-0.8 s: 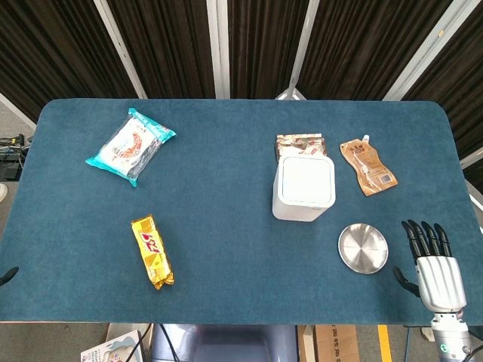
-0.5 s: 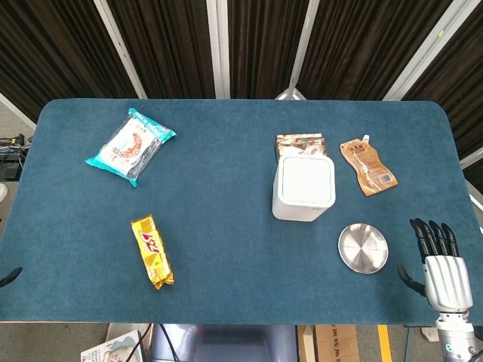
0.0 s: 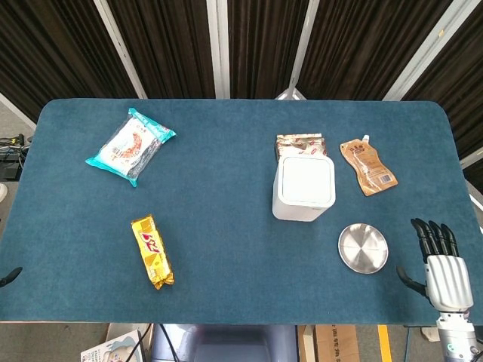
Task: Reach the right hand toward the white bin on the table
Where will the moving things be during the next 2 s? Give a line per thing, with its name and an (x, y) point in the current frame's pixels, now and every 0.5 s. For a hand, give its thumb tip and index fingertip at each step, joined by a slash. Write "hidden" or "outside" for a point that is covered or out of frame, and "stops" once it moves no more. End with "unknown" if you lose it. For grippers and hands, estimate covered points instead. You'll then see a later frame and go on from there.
right robot hand: (398, 267)/(413, 220) (397, 256)/(414, 210) (366, 231)/(364, 193) (337, 212)/(321, 182) (318, 217)/(302, 192)

